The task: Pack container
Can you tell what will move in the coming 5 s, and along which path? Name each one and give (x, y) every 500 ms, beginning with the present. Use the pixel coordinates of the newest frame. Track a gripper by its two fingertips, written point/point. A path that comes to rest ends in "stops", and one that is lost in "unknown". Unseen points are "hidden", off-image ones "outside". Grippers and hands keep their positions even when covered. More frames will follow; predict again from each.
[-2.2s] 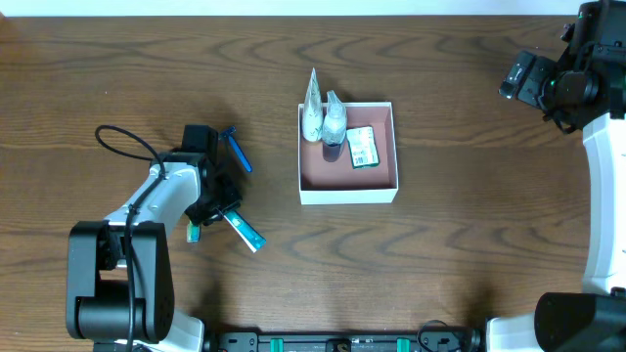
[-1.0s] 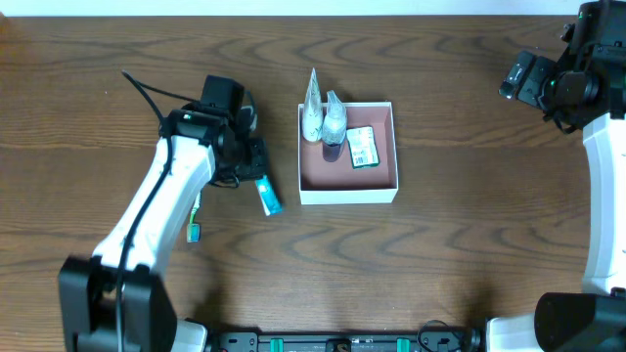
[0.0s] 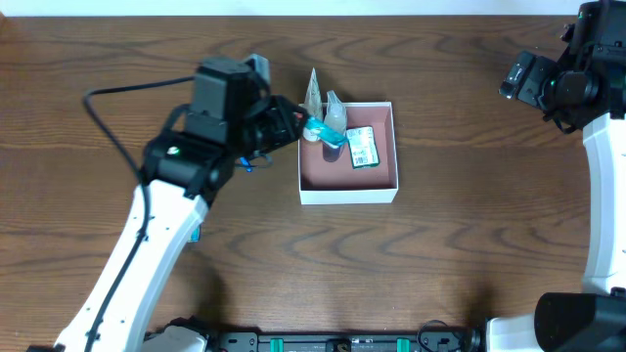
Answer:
teal toothpaste tube: (312, 124) (323, 149) (333, 169) stops
robot's left gripper: (297, 110)/(306, 106) (329, 122)/(347, 109) (324, 120)/(343, 108) (241, 123)/(265, 113) (233, 136)/(255, 125) (225, 146)/(252, 130) (232, 145)/(257, 132) (241, 140)/(250, 135) (243, 140)/(249, 137) (240, 128)/(246, 127) (237, 129)/(243, 128)

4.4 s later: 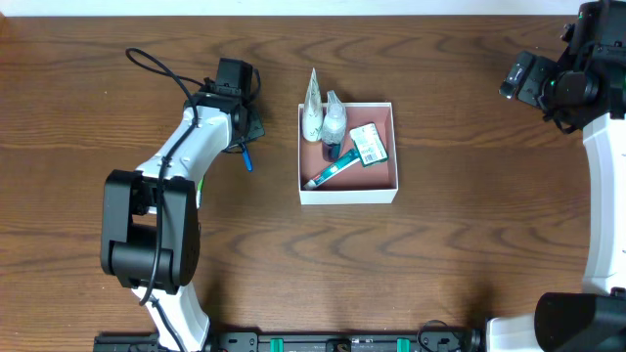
blue razor: (244, 149) (244, 149) (244, 149) (242, 150) (240, 153) (263, 143) (301, 125) (337, 149) hidden hidden (353, 182)
robot's left gripper: (240, 129)/(247, 127) (237, 128)/(243, 126) (239, 133)/(245, 132) (240, 136)/(246, 135) (242, 136)/(244, 136) (235, 101)/(236, 101) (291, 98)/(293, 99) (344, 135)/(347, 138) (360, 142)/(363, 150) (353, 118)/(369, 164) (249, 136)/(293, 164)

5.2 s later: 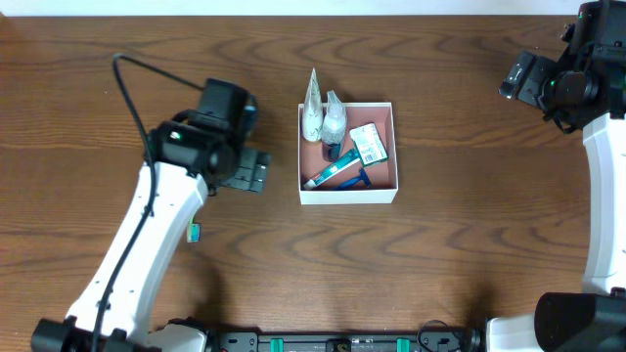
green and white toothbrush: (197, 199) (197, 199) (197, 199) (197, 199) (197, 199) (202, 196) (209, 191) (223, 183) (268, 164) (312, 145) (335, 152)
robot's left gripper: (211, 155)/(258, 166) (183, 179)/(228, 175) (179, 199)/(221, 190) (182, 191)/(222, 182) (189, 194)/(221, 187) (205, 195)/(211, 194) (208, 193)/(209, 193) (220, 177)/(221, 177) (246, 145)/(247, 145) (308, 132)/(309, 133) (347, 135)/(348, 136)

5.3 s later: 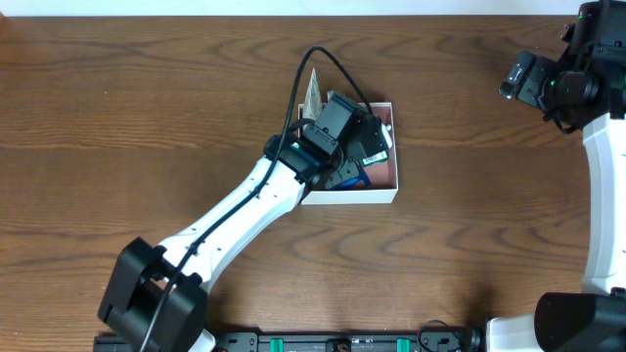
robot's left gripper: (349, 142)/(349, 143) (344, 122)/(357, 158) (310, 93)/(342, 133) (194, 142)/(259, 155) (162, 214)/(224, 225) (148, 198)/(203, 188) (146, 171)/(200, 170) (138, 185)/(192, 182) (164, 195)/(212, 190) stops

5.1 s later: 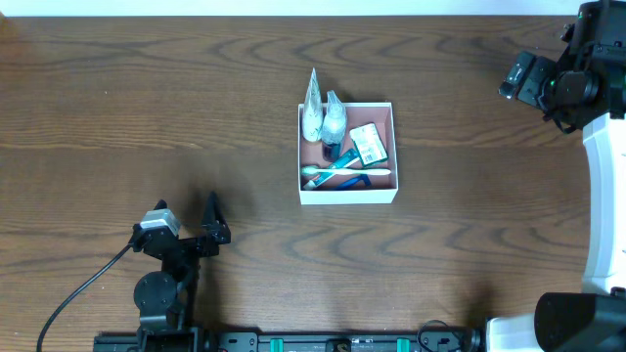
robot's right gripper: (511, 79)/(564, 103) (511, 79)/(565, 103) (517, 102)/(579, 124) (497, 142)/(552, 150) (471, 179)/(522, 180) (453, 191)/(505, 186) (443, 199)/(493, 193) stops

